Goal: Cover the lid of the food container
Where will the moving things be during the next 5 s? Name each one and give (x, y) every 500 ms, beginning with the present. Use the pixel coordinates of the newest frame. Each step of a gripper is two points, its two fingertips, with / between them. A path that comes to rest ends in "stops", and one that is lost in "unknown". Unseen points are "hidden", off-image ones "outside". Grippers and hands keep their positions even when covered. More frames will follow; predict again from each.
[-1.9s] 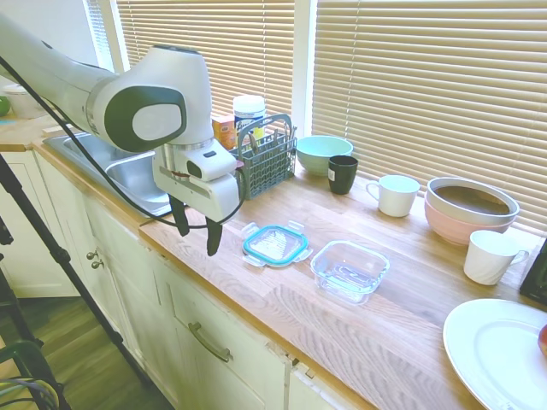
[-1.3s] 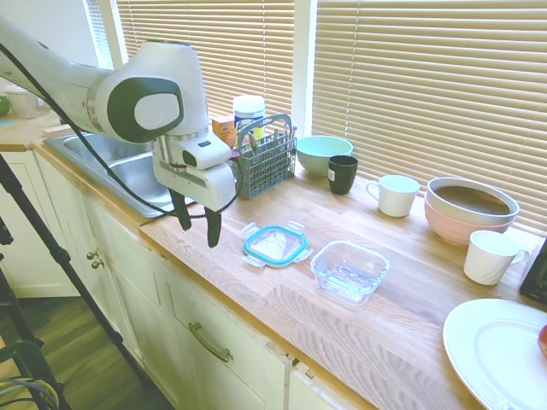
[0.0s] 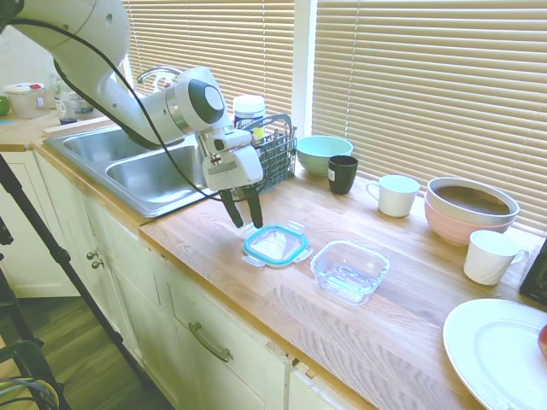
clear lid with teal rim: (275, 245) (275, 245) (275, 245) (278, 247) (283, 250) (285, 255) (283, 253) (277, 238) (266, 222) (259, 211) (260, 201)
gripper: (259, 223)/(241, 223) (263, 226)/(246, 227) (266, 226)/(249, 229) (266, 229)/(251, 232) (263, 234)/(255, 236) (262, 238)/(261, 238) (262, 234)/(262, 234) (258, 207)/(258, 207) (250, 187)/(250, 187) (250, 179)/(250, 179) (251, 167)/(251, 167)

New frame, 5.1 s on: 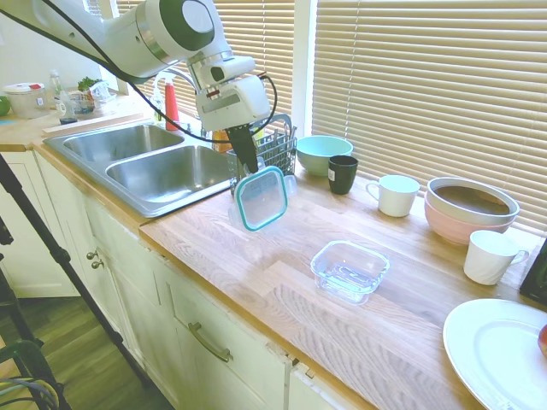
clear lid with teal rim: (261, 198) (276, 212) (292, 220) (301, 220) (305, 224) (315, 229) (323, 232) (331, 235) (341, 239) (345, 248) (347, 258)
gripper: (254, 168)/(254, 168) (270, 180)/(270, 180) (288, 188)/(288, 188) (297, 187)/(297, 187) (305, 192)/(305, 192) (321, 201)/(321, 201) (336, 215)/(336, 215) (349, 222)/(349, 222) (357, 224)/(357, 224) (372, 236)/(372, 236) (384, 260)/(384, 260)

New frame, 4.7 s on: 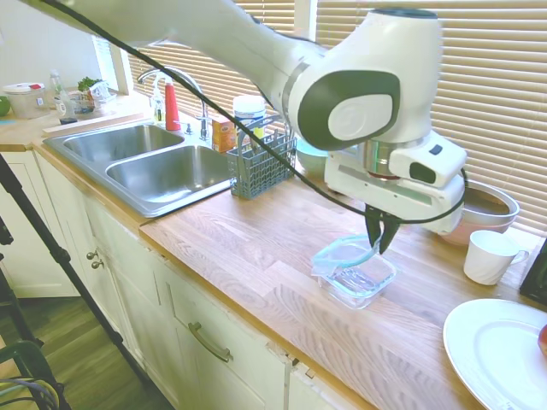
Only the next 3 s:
clear lid with teal rim: (345, 253) (348, 263) (344, 271) (350, 269) stops
gripper: (380, 248)/(380, 248) (384, 270)/(384, 270) (382, 288)/(382, 288) (388, 287)/(388, 287) (386, 283)/(386, 283) (384, 283)/(384, 283) (386, 285)/(381, 282)

